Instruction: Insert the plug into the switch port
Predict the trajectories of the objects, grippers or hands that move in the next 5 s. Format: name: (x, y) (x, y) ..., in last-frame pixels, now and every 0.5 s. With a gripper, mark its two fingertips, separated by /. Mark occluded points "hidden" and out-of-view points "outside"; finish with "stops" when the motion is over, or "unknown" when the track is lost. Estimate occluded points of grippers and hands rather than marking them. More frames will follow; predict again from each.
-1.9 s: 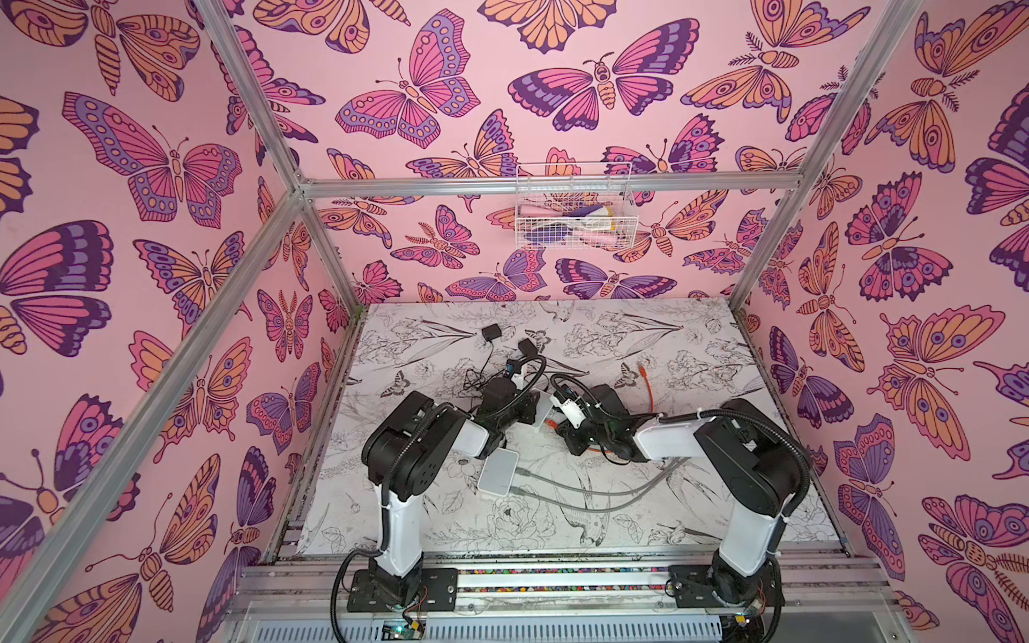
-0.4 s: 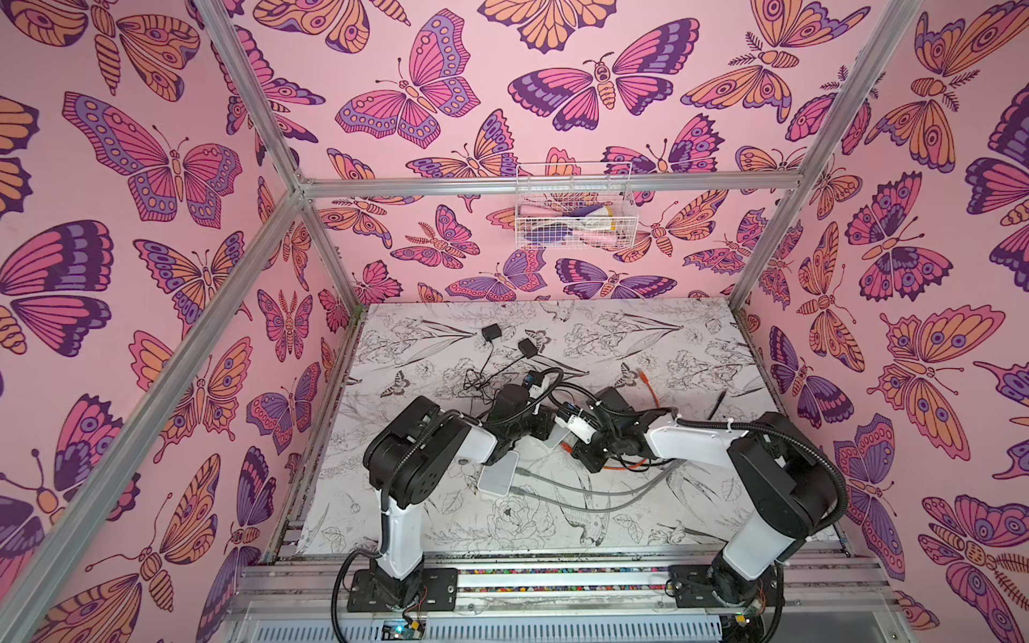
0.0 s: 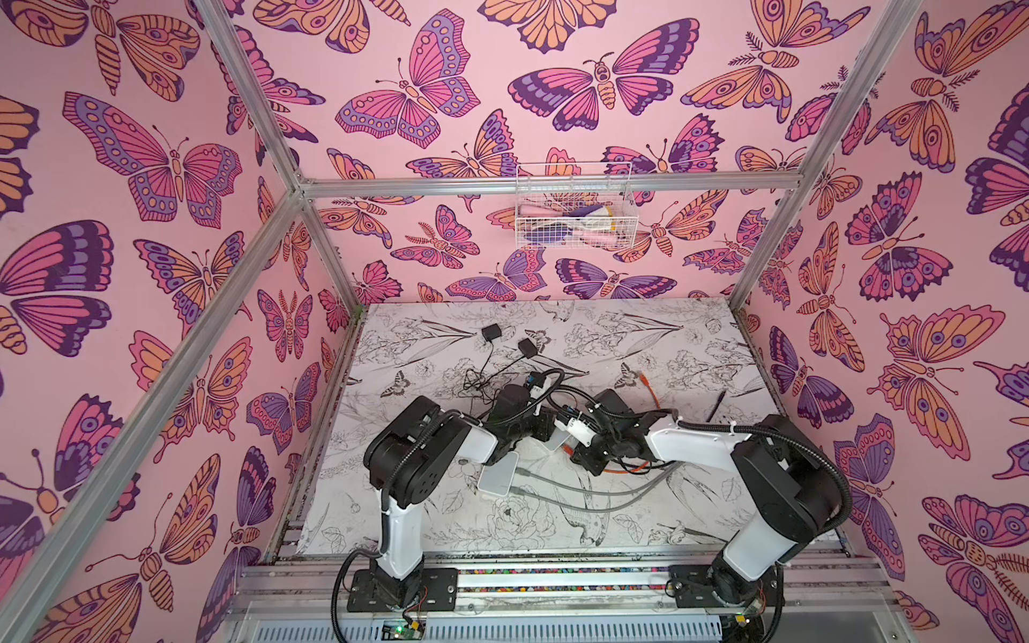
small light grey network switch: (555, 436) (561, 447) (564, 455) (564, 452) (564, 452) (562, 451) (558, 429) (553, 407) (551, 397) stops
orange ethernet cable: (632, 445) (641, 460) (645, 463) (645, 463) (645, 463) (644, 461) (638, 445) (632, 429) (630, 422) stops
robot's left gripper: (556, 417)/(565, 421) (564, 426)/(573, 429) (561, 435)/(568, 438) (539, 437)/(548, 438) (535, 430)/(545, 431) (513, 416)/(524, 417) (505, 419)/(515, 419) (498, 419)/(510, 419) (482, 410)/(501, 411) (463, 386)/(488, 387) (460, 383)/(490, 387)
robot's right gripper: (570, 459)/(573, 454) (569, 459)/(576, 450) (567, 432)/(575, 423) (579, 427)/(587, 417) (580, 471)/(586, 462) (578, 473)/(584, 465) (574, 466)/(577, 462) (561, 414)/(565, 409) (559, 413)/(566, 403) (569, 381)/(580, 372) (585, 367)/(598, 358)

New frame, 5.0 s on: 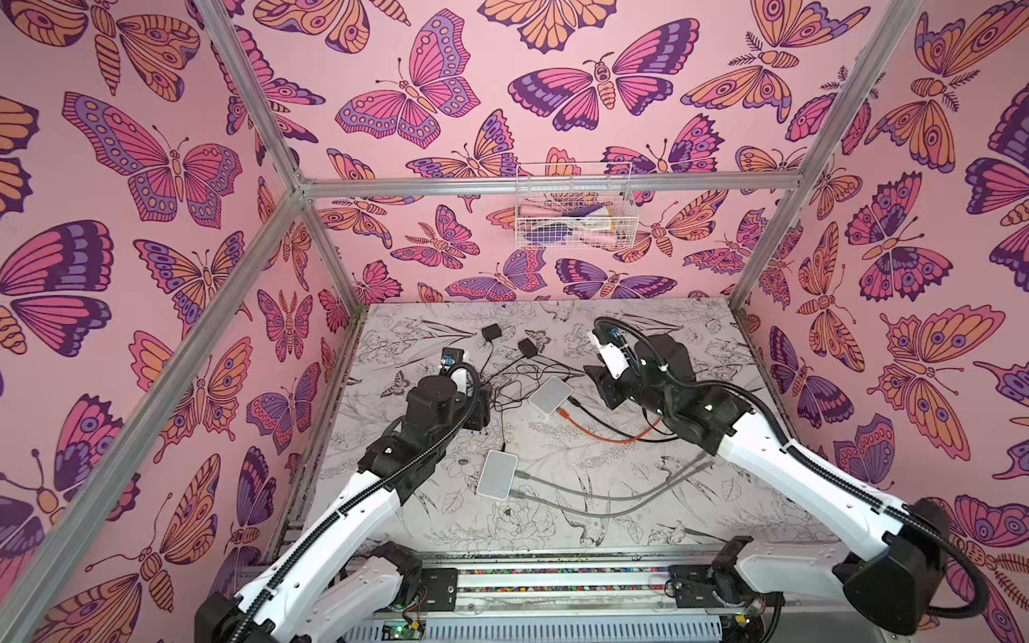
robot's left gripper: (460, 383)/(490, 387) (453, 384)/(486, 390) (438, 395)/(471, 400) (433, 402)/(465, 406) (423, 416)/(454, 419) (417, 419)/(448, 421) (401, 437)/(432, 437) (394, 440)/(426, 437) (387, 439)/(421, 433) (372, 444)/(419, 431) (372, 441)/(418, 427)
robot's right gripper: (585, 367)/(598, 358) (612, 376)/(628, 367) (645, 385)/(663, 378) (663, 400)/(681, 395) (679, 419)/(696, 416) (685, 431)/(701, 429) (684, 440)/(702, 438) (677, 433)/(713, 431) (669, 428)/(716, 426) (677, 427)/(725, 429) (690, 421)/(739, 428)

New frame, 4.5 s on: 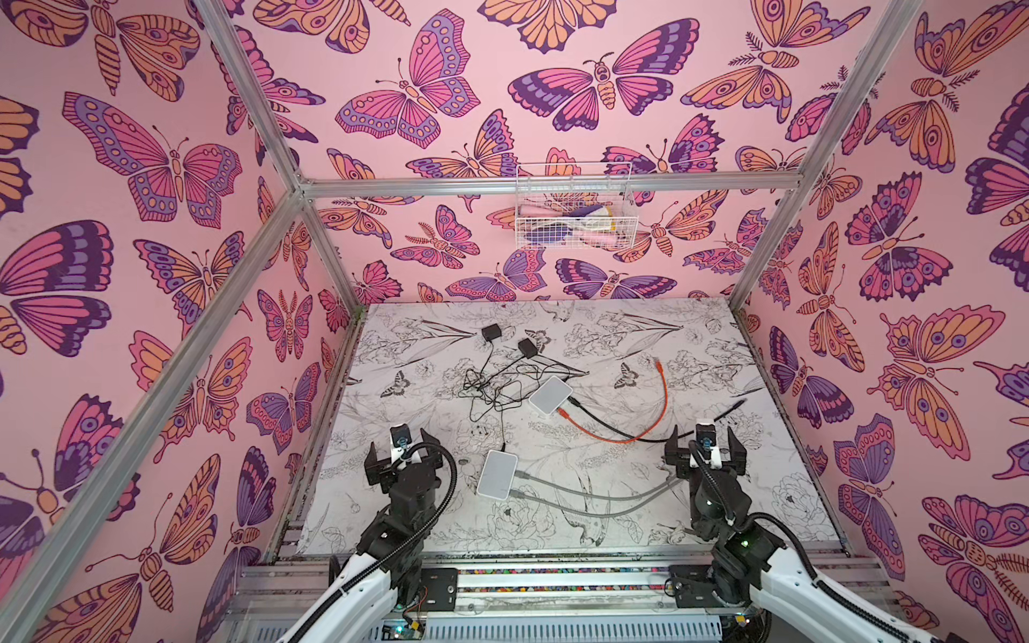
robot's left gripper: (372, 444)/(419, 431) (372, 441)/(418, 427) (364, 439)/(411, 421) (368, 433)/(414, 417) (367, 432)/(413, 416) (368, 430)/(412, 414) (363, 430)/(406, 412) (356, 439)/(395, 415) (374, 423)/(416, 409) (389, 413)/(432, 406) (400, 407)/(442, 406)
robot's right gripper: (677, 427)/(726, 428) (691, 420)/(740, 428) (703, 416)/(751, 428) (696, 415)/(743, 426) (687, 418)/(733, 426) (683, 412)/(728, 419) (688, 405)/(733, 414) (697, 407)/(741, 421) (674, 400)/(718, 405) stops

